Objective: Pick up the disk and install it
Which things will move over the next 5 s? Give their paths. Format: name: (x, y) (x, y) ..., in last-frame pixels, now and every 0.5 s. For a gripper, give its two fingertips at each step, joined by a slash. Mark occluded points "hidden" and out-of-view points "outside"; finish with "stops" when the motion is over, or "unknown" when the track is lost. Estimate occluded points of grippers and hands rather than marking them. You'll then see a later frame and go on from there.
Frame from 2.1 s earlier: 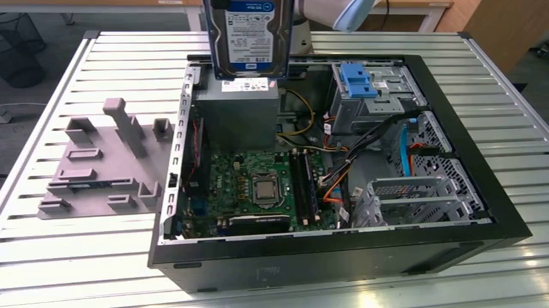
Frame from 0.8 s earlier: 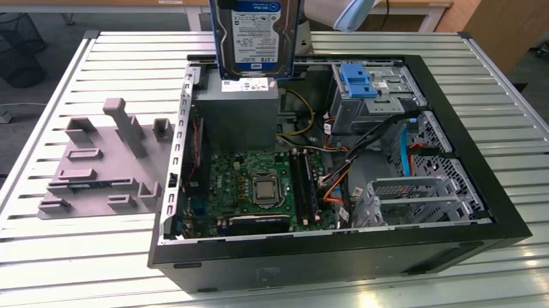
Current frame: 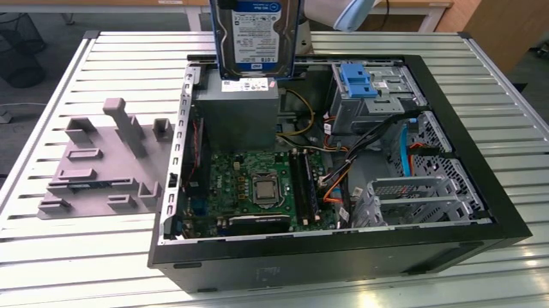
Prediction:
hard disk in blue caddy: (256, 29) (256, 33) (259, 35) (263, 36) (266, 36) (266, 36) (266, 37) (267, 43) (270, 49) (280, 52) (288, 53)
gripper: outside/(231, 10) (231, 3)/(231, 14) (231, 6)/(231, 17) (238, 6)/(238, 18) (240, 7)/(240, 18) (240, 7)/(240, 18) (240, 7)/(240, 18) (240, 12)/(240, 24) (240, 20)/(241, 33) (252, 22)/(253, 35) (265, 24)/(266, 37)

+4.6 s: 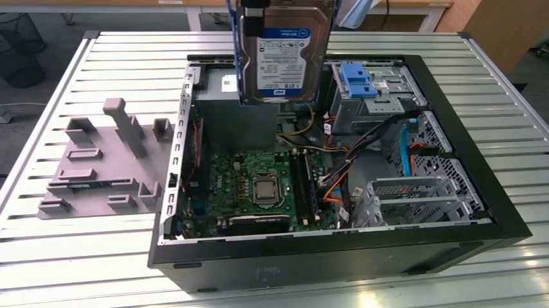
hard disk in blue caddy: (282, 52) (289, 54) (294, 57) (297, 61) (300, 66) (303, 68) (307, 68) (308, 69) (309, 70) (310, 71) (311, 74)
gripper: (256, 22)/(257, 36) (266, 24)/(268, 37) (267, 26)/(269, 40) (268, 34)/(270, 48) (271, 38)/(273, 52) (278, 39)/(281, 54) (279, 40)/(281, 54) (282, 40)/(284, 54) (282, 40)/(284, 54) (282, 42)/(285, 56) (283, 45)/(285, 60)

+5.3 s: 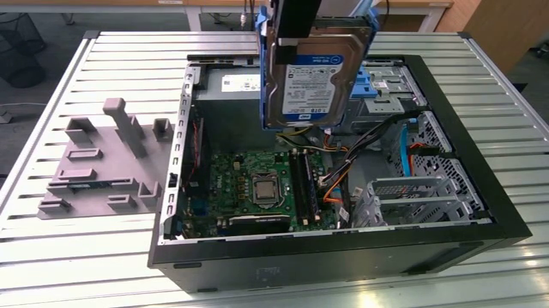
hard disk in blue caddy: (312, 76) (314, 82) (316, 88) (317, 92) (317, 93) (319, 94) (323, 96) (330, 102) (337, 107) (345, 112) (356, 114)
gripper: (283, 47)/(286, 62) (284, 53)/(287, 68) (286, 60)/(289, 76) (286, 64)/(289, 81) (287, 64)/(289, 81) (287, 65)/(290, 82) (300, 65)/(304, 82) (307, 67)/(311, 85) (309, 76)/(314, 95) (312, 85)/(317, 104) (325, 89)/(330, 109)

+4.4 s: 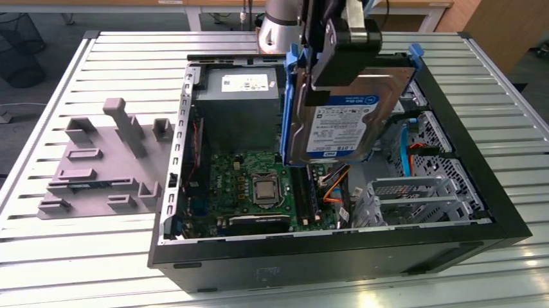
hard disk in blue caddy: (343, 111) (354, 114) (364, 116) (375, 119) (384, 121) (386, 123) (393, 129) (405, 134) (414, 136) (422, 137) (428, 139)
gripper: (311, 84)/(316, 103) (322, 89)/(327, 108) (338, 91)/(345, 110) (352, 93)/(360, 112) (353, 93)/(360, 112) (354, 95)/(361, 115) (358, 104)/(366, 125) (375, 106)/(383, 127) (388, 107)/(398, 128) (391, 110)/(401, 131) (394, 110)/(404, 131)

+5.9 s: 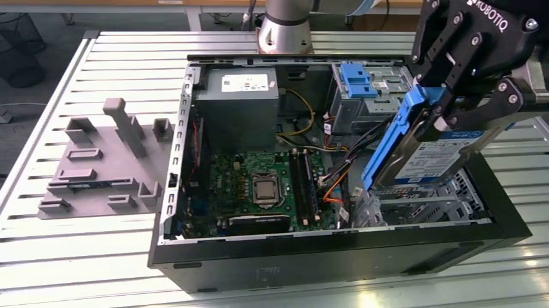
hard disk in blue caddy: (438, 141) (443, 144) (447, 147) (448, 149) (448, 150) (447, 151) (443, 154) (441, 156) (441, 156) (417, 186) (402, 204)
gripper: (413, 114)/(424, 135) (421, 118)/(432, 138) (424, 120)/(435, 140) (426, 122)/(437, 142) (427, 124)/(437, 144) (427, 126)/(437, 146) (424, 129)/(434, 149) (423, 132)/(432, 151) (423, 132)/(432, 151) (419, 132)/(431, 157) (416, 138)/(427, 162)

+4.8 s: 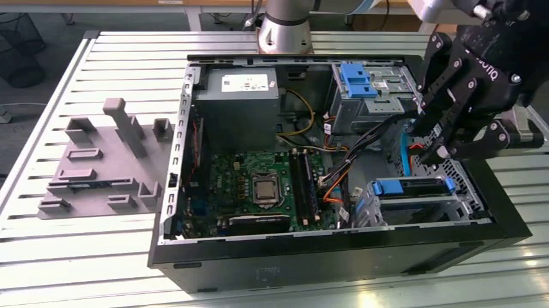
gripper: (417, 135)/(429, 160) (415, 145)/(422, 161) (415, 157)/(415, 158) (413, 161)/(414, 162) (411, 164)/(412, 165) (408, 169)/(408, 169) (406, 171)/(406, 172) (404, 174)/(404, 174) stops

